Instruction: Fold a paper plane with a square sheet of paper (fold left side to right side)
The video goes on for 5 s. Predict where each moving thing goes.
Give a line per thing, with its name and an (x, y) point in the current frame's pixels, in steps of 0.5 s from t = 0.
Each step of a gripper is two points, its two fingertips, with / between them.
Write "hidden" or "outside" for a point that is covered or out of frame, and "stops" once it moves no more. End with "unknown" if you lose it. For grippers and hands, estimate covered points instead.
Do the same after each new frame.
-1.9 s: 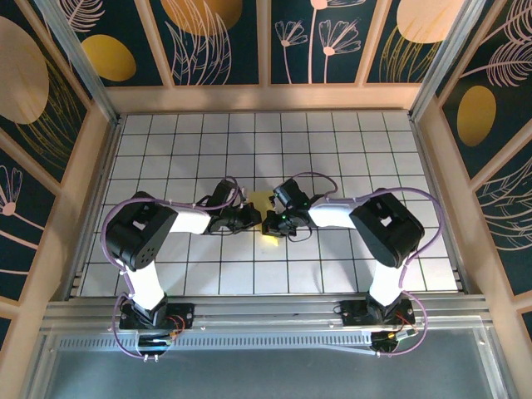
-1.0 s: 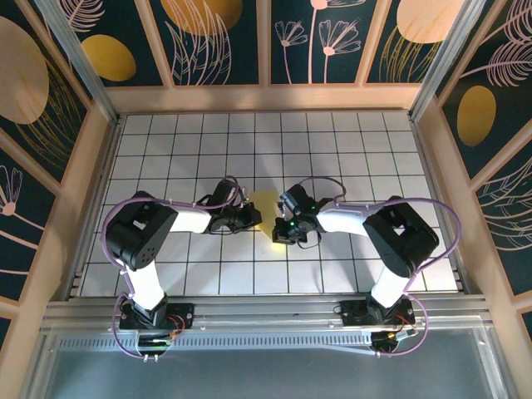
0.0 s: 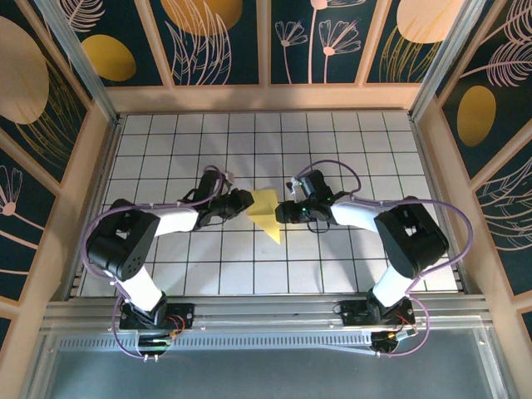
robot's left gripper: (250, 204)/(254, 201) (240, 204)/(246, 200) (238, 203)/(245, 197) (247, 203)/(253, 197) (251, 199)/(257, 194) (251, 199)/(257, 194) (258, 195)/(258, 195) stops
robot's right gripper: (277, 216)/(287, 216) (275, 216)/(281, 215) (279, 211)/(279, 211) (281, 209)/(282, 209) (283, 207)/(283, 207) (284, 207)/(284, 207) (285, 208)/(291, 207) (272, 220)/(284, 216) (274, 230)/(284, 225) (280, 227)/(286, 224) (283, 225)/(283, 225)

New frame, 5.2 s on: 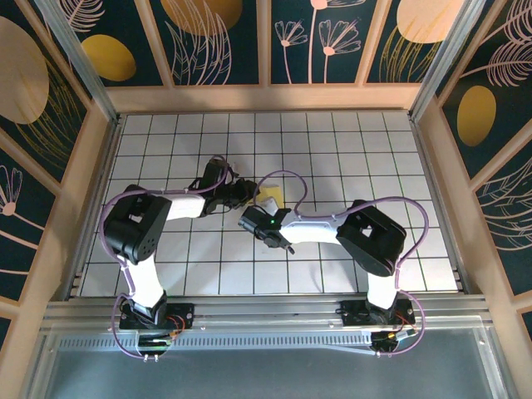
yellow paper sheet: (270, 206) (269, 211) (266, 215) (263, 214) (266, 216) (270, 219) stops
robot's left gripper: (257, 194)/(259, 192) (232, 187)/(238, 182) (229, 203)/(235, 198) (234, 210)/(241, 205) (244, 216)/(250, 211) (258, 217)/(264, 213) (264, 217)/(271, 213) stops
robot's right gripper: (282, 226)/(282, 226) (279, 226)/(279, 226) (275, 231)/(275, 231) (270, 232)/(271, 232) (272, 235)/(273, 235) (278, 238)/(278, 238) (278, 238)/(278, 238) (276, 238)/(280, 238) (276, 224)/(283, 224) (274, 222)/(277, 223) (278, 222)/(278, 222)

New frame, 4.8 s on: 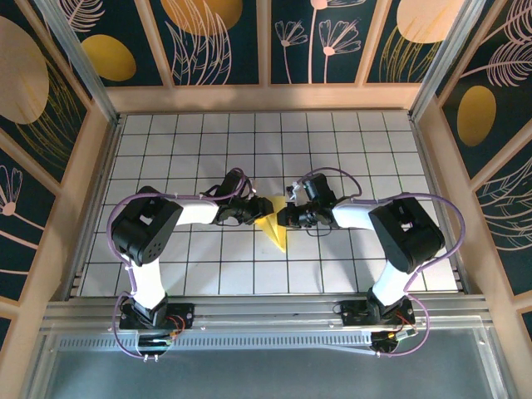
robot's left gripper: (265, 216)/(272, 212) (265, 216)/(272, 212) (265, 216)/(272, 212) (265, 216)/(272, 212) (264, 216)/(272, 212) (262, 214)/(271, 209) (270, 206)/(272, 205) (275, 208)/(275, 208) stops
robot's right gripper: (276, 222)/(276, 222) (283, 221)/(283, 221) (284, 223)/(284, 223) (285, 223)/(285, 223) (284, 223)/(284, 223) (284, 222)/(284, 222) (284, 222)/(284, 222) (284, 222)/(284, 222) (284, 222)/(284, 222) (282, 221)/(284, 222) (286, 213)/(288, 214)

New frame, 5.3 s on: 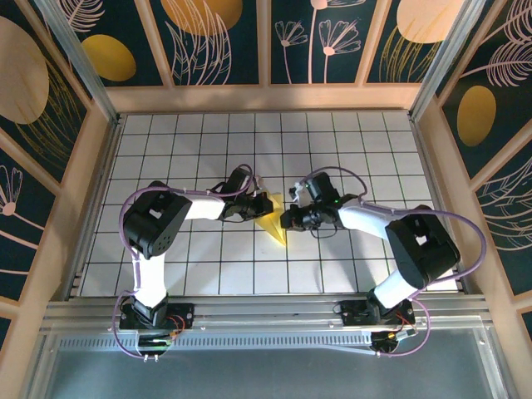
robot's right gripper: (280, 226)/(280, 226) (276, 242)/(276, 242) (277, 244)/(277, 244) (279, 244)/(279, 244) (279, 244)/(279, 244) (279, 246)/(279, 246) (279, 246)/(279, 246) (277, 238)/(277, 238) stops

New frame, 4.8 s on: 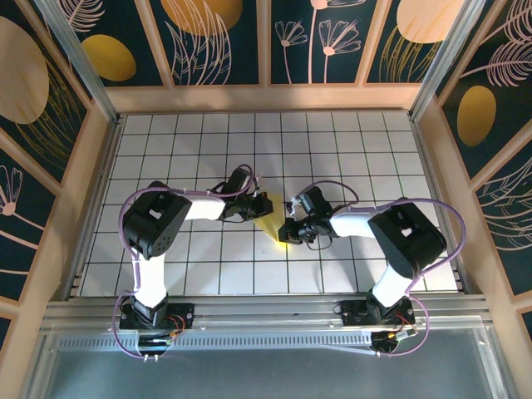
robot's left gripper: (271, 210)/(271, 210) (271, 210)/(271, 210) (271, 210)/(271, 210) (270, 210)/(270, 210) (270, 210)/(270, 210) (268, 205)/(268, 205) (275, 216)/(275, 216) (276, 218)/(276, 218) (276, 216)/(276, 216) (269, 200)/(269, 200) (262, 189)/(262, 189)

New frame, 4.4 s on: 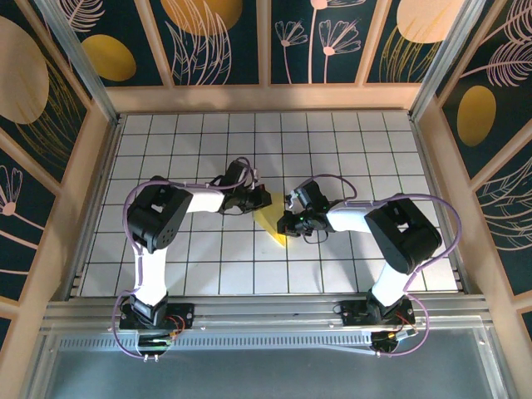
robot's left gripper: (269, 202)/(269, 202) (265, 193)/(265, 193) (245, 182)/(245, 182) (276, 200)/(276, 200) (273, 205)/(273, 205) stops

